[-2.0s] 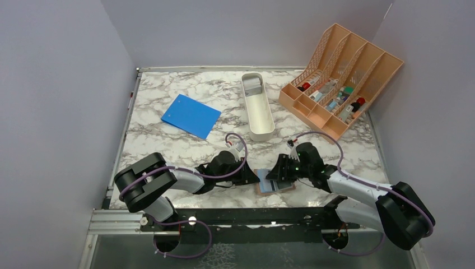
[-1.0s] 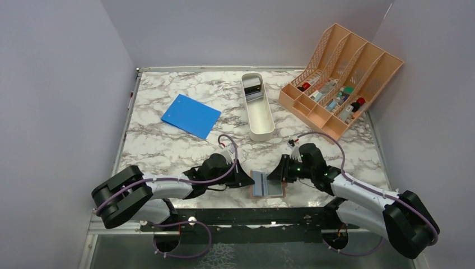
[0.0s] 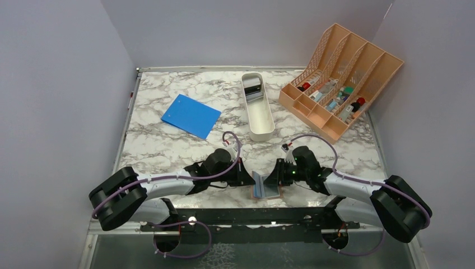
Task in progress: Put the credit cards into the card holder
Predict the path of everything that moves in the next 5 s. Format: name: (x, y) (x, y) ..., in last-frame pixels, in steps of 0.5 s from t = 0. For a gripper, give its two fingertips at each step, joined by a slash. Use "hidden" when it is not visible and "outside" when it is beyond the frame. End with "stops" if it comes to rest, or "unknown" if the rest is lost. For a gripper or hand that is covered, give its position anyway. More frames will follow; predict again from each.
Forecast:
robot's left gripper: (255, 182)/(255, 182) (256, 182)/(256, 182) (257, 182)/(257, 182) (256, 182)/(256, 182) (258, 181)/(258, 181) (254, 177)/(254, 177) (249, 177)/(249, 177) (256, 178)/(256, 178) (249, 177)/(249, 177) stops
robot's right gripper: (264, 182)/(266, 182) (265, 183)/(267, 183) (263, 183)/(265, 184) (258, 183)/(261, 183) (260, 178)/(264, 178) (265, 170)/(271, 169) (269, 175)/(274, 174) (267, 176)/(272, 175) (272, 152)/(281, 151) (263, 122)/(270, 117) (260, 101)/(266, 93)

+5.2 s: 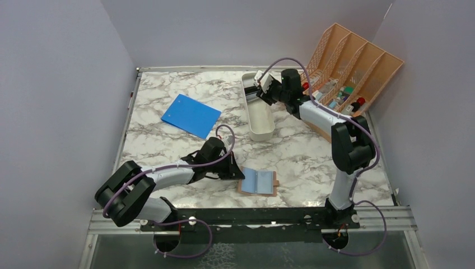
brown card holder with blue sleeves: (258, 182) (254, 179) (252, 177) (250, 177) (247, 175) (244, 174) (241, 172) stops
white oblong tray: (258, 106) (258, 106) (258, 106) (258, 106) (258, 106) (259, 107) (264, 117) (272, 131) (274, 139) stops
silver credit card: (253, 88) hidden hidden hidden hidden (254, 90) (259, 99) (267, 115) (268, 122) stops
robot's left gripper: (244, 177)/(244, 177) (239, 173)/(239, 173) (238, 173)/(238, 173) (237, 173)/(237, 173) (234, 171)/(234, 171) (232, 169)/(232, 169) (229, 167)/(229, 167) stops
robot's right gripper: (258, 96)/(263, 87) (253, 104)/(255, 93) (251, 99)/(251, 89) (251, 100)/(251, 89) (251, 94)/(255, 88) (268, 117)/(273, 115) (281, 135)/(282, 135) (289, 158)/(290, 158) (289, 162)/(293, 162) (272, 137)/(290, 133) (270, 121)/(283, 103)

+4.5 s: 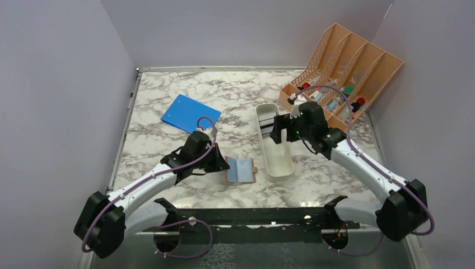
white oblong tray: (275, 141) (275, 141) (275, 141) (276, 141) (277, 141) (277, 140) (276, 138) (276, 137) (275, 136) (275, 135) (273, 132)
robot's right gripper: (270, 135)/(289, 130) (272, 124)/(282, 105) (273, 137)/(273, 116) (270, 137)/(268, 118) (269, 131)/(267, 113) (266, 117)/(265, 102) (266, 123)/(265, 112) (264, 122)/(263, 115) (265, 120)/(264, 114) (265, 117)/(265, 113) (265, 113)/(264, 112)

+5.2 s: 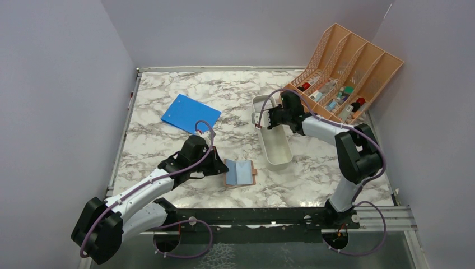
brown card holder with blue sleeves: (240, 173) (241, 175) (245, 179) (245, 181) (244, 185) (243, 187) stops
silver credit card: hidden hidden (267, 95) (261, 145) (252, 179) (248, 187) stops
robot's left gripper: (228, 169)/(228, 169) (229, 170)/(229, 170) (233, 176)/(233, 176) (229, 179)/(229, 179) (229, 182)/(229, 182) (227, 185)/(227, 185) (227, 185)/(227, 185) (228, 186)/(228, 186) (227, 186)/(228, 186) stops
robot's right gripper: (265, 113)/(265, 113) (268, 110)/(268, 110) (272, 101)/(272, 101) (266, 140)/(266, 140) (250, 190)/(250, 190) (249, 184)/(249, 184) (252, 183)/(252, 183) (249, 183)/(249, 183) (248, 184)/(249, 184) (247, 184)/(247, 184) (244, 185)/(247, 185)

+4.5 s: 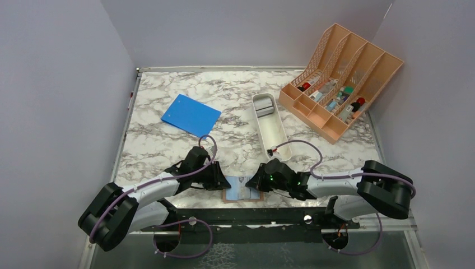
brown card holder with blue sleeves: (243, 189) (244, 189) (245, 190) (246, 190) (246, 191) (247, 192) (248, 191) (250, 190) stops
robot's left gripper: (228, 187)/(231, 186) (230, 187)/(232, 186) (231, 187)/(231, 186) (232, 186)/(233, 186) (232, 188)/(234, 187) (235, 189)/(237, 188) (236, 187)/(239, 186) (238, 185)/(241, 184) (241, 184)/(242, 183) stops
robot's right gripper: (247, 184)/(247, 184) (244, 185)/(247, 185) (243, 186)/(250, 186) (245, 187)/(254, 188) (238, 189)/(245, 189) (237, 189)/(244, 190) (248, 187)/(250, 187) (252, 189)/(253, 189) stops

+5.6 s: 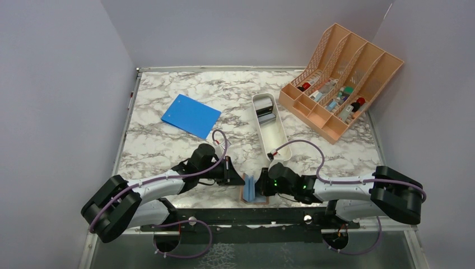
robot's right gripper: (252, 188)/(253, 188) (254, 187)/(257, 187) (263, 185)/(267, 185) (263, 187)/(266, 187) (259, 186)/(263, 186) (265, 183)/(272, 183) (264, 166)/(275, 165) (265, 133)/(279, 127) (271, 116)/(281, 104) (271, 127)/(272, 110) (266, 126)/(264, 110)

